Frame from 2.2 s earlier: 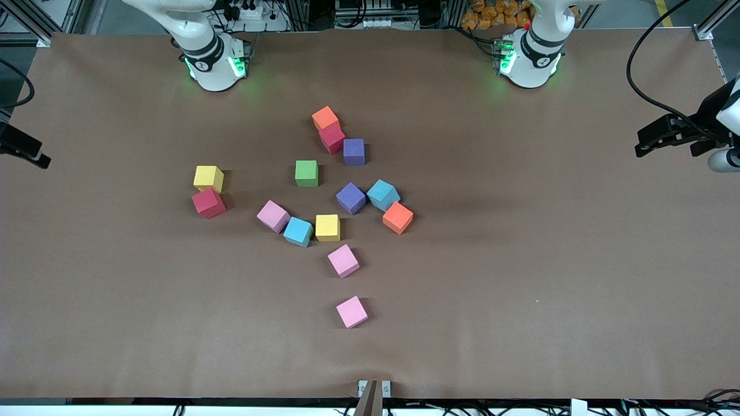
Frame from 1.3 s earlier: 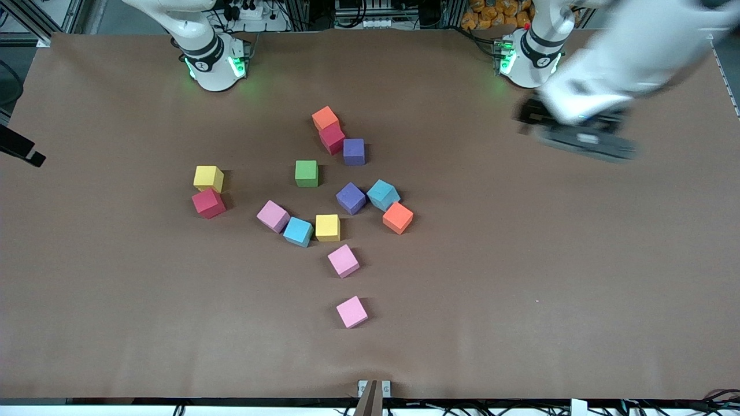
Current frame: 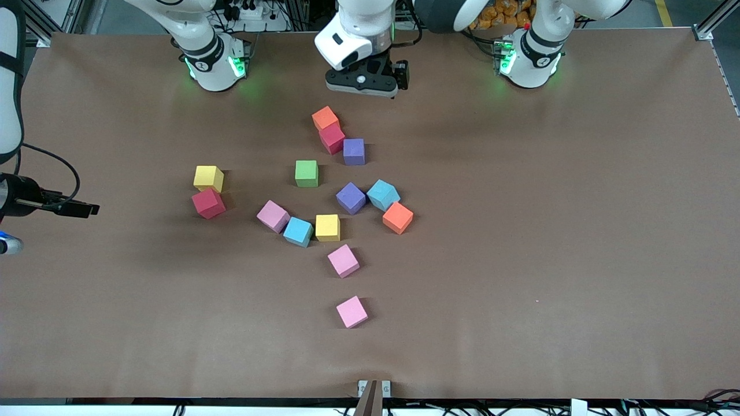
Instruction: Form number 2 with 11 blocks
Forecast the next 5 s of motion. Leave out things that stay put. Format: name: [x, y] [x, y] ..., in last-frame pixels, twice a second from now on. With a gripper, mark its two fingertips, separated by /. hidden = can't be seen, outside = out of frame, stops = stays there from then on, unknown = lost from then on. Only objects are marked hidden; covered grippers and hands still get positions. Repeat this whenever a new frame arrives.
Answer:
robot's left gripper: [351, 91]/[390, 96] [346, 83]/[385, 89] [345, 102]/[383, 107] [338, 118]/[372, 122] [329, 133]/[363, 134] [337, 146]/[372, 145] [321, 129]/[353, 123] [303, 118]/[330, 110] [311, 121]/[336, 109] [317, 123]/[340, 112] [321, 124]/[335, 115]
robot's right gripper: [63, 198]/[97, 210] [69, 200]/[103, 212] [69, 201]/[103, 210] [68, 201]/[102, 209] [69, 200]/[103, 209] [69, 201]/[103, 210] [68, 217]/[102, 225] [74, 222]/[108, 229] [77, 224]/[112, 227] [91, 225]/[125, 225] [110, 227]/[142, 226]

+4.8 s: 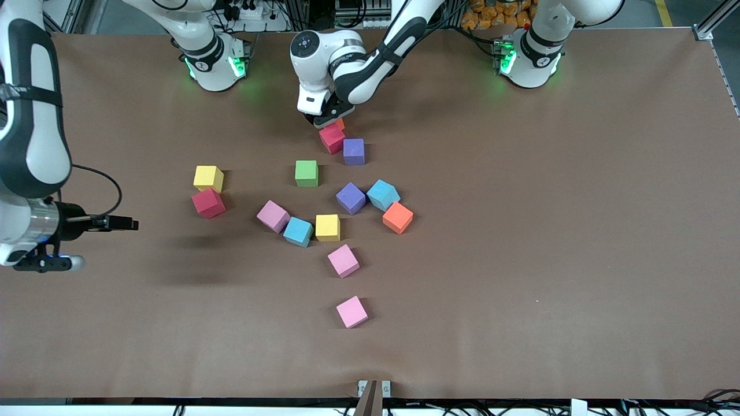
orange block: [331, 121] [323, 119] [307, 115] [298, 112] [305, 113] [311, 114] stops
robot's left gripper: [322, 124]/[337, 115] [314, 125]/[325, 113] [300, 116]/[305, 101] [289, 121]/[293, 107] [297, 123]/[299, 108] [308, 122]/[310, 107] [312, 121]/[314, 104] [307, 121]/[310, 97] [308, 116]/[322, 93] [313, 137]/[336, 120] [323, 147]/[346, 132]
robot's right gripper: [104, 227]/[137, 226] [117, 225]/[148, 222] [129, 228]/[160, 223] [136, 231]/[167, 226] [137, 233]/[168, 228] [142, 232]/[173, 228] [144, 232]/[175, 229] [152, 231]/[183, 232] [160, 230]/[190, 234] [173, 229]/[203, 235] [187, 228]/[217, 236]

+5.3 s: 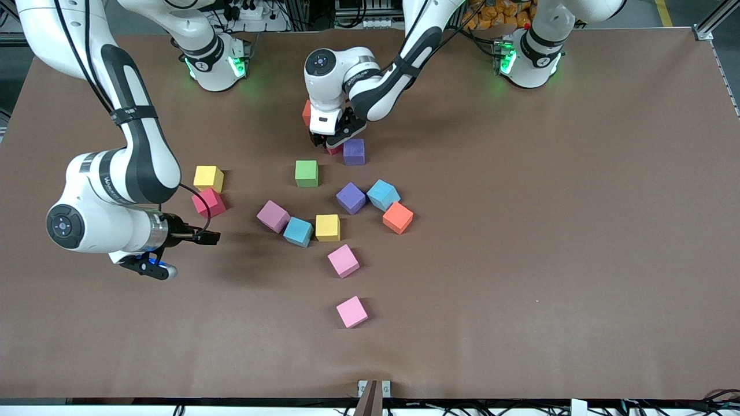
red block: [333, 139] [337, 132] [338, 127] [337, 124] [334, 119] [333, 115] [331, 114] stops
robot's left gripper: [324, 146]/[345, 132] [334, 142]/[345, 129] [343, 129]/[348, 113] [335, 129]/[339, 114] [334, 126]/[337, 111] [333, 120]/[334, 106] [331, 121]/[332, 107] [330, 120]/[330, 106] [329, 121]/[329, 102] [328, 121]/[329, 96] [331, 110]/[334, 84]

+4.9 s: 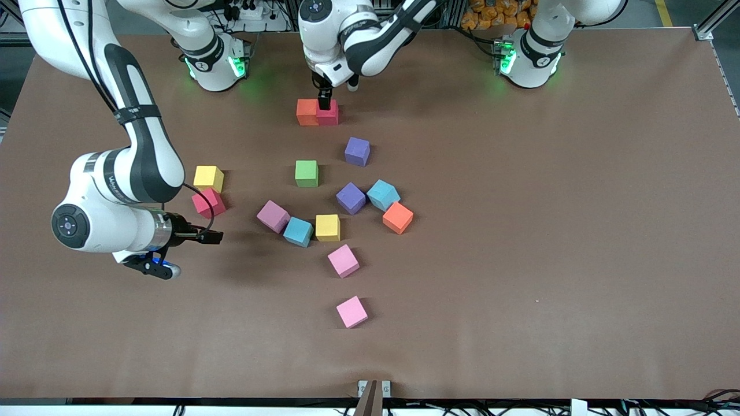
purple block: [357, 151] [357, 151] [357, 151] [358, 152] [357, 145] [355, 126] [351, 114] stops
robot's left gripper: [327, 108]/[330, 83] [356, 155]/[360, 127] [349, 157]/[360, 131] [352, 159]/[363, 134] [355, 157]/[361, 142] [354, 132]/[355, 117] [351, 118]/[351, 103] stops
robot's right gripper: [191, 227]/[221, 236] [192, 227]/[221, 236] [198, 226]/[228, 235] [199, 226]/[228, 235] [199, 226]/[228, 235] [199, 226]/[229, 235] [199, 226]/[229, 235] [200, 226]/[229, 235] [230, 227]/[261, 232] [241, 215]/[273, 217] [245, 210]/[276, 210]

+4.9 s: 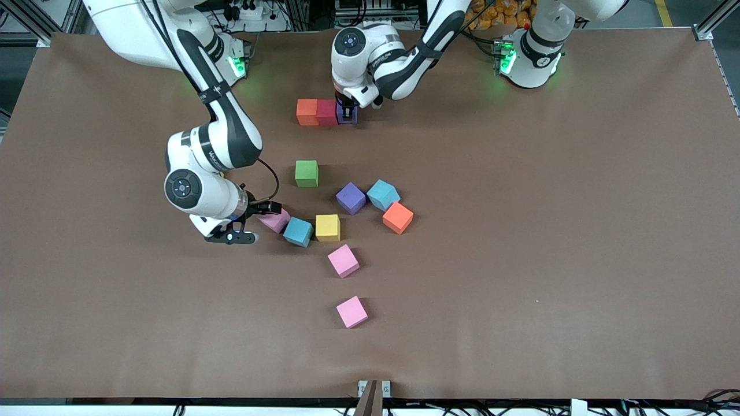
robot's left gripper: [347, 117]/[347, 102] [346, 117]/[347, 102] [346, 122]/[346, 98] [342, 120]/[343, 94] [341, 104]/[345, 78] [364, 165]/[379, 140] [356, 199]/[379, 179] [377, 220]/[399, 200] [387, 221]/[406, 199] stops
robot's right gripper: [246, 210]/[276, 210] [233, 211]/[263, 213] [199, 210]/[233, 214] [221, 235]/[254, 239] [242, 226]/[274, 227] [256, 207]/[289, 205] [269, 198]/[301, 192] [287, 180]/[317, 173] [286, 176]/[315, 171] stops

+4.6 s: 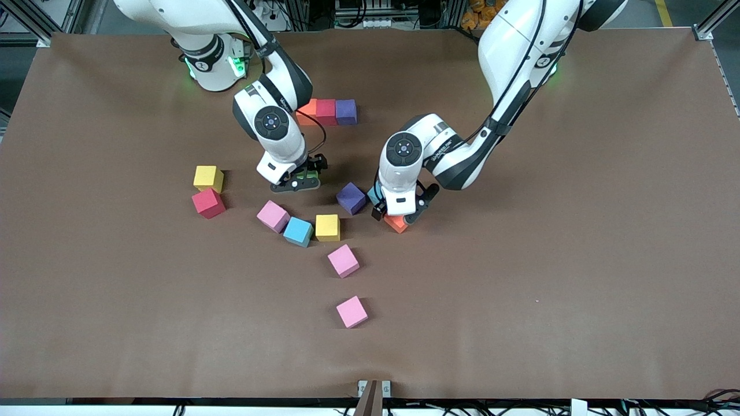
green block: [306, 173] [308, 173] [312, 170] [337, 151] [349, 138] [347, 135] [346, 134] [346, 134] [346, 134] hidden hidden
orange block: [398, 217] [399, 217] [402, 216] [402, 215] [395, 211] [385, 203] hidden hidden hidden [367, 180] hidden
robot's left gripper: [382, 215]/[400, 192] [389, 220]/[406, 197] [394, 220]/[406, 202] [395, 218]/[405, 205] [391, 212]/[403, 200] [376, 199]/[392, 190] [371, 193]/[387, 185] [359, 176]/[375, 169] [360, 177]/[376, 170] [359, 176]/[375, 169] [354, 171]/[371, 165]
robot's right gripper: [289, 174]/[318, 171] [294, 174]/[319, 172] [301, 172]/[319, 170] [327, 153]/[344, 153] [343, 132]/[359, 131] [339, 132]/[355, 131] [338, 132]/[354, 130] [337, 131]/[353, 129] [333, 130]/[357, 128] [333, 131]/[361, 129] [307, 156]/[336, 156]

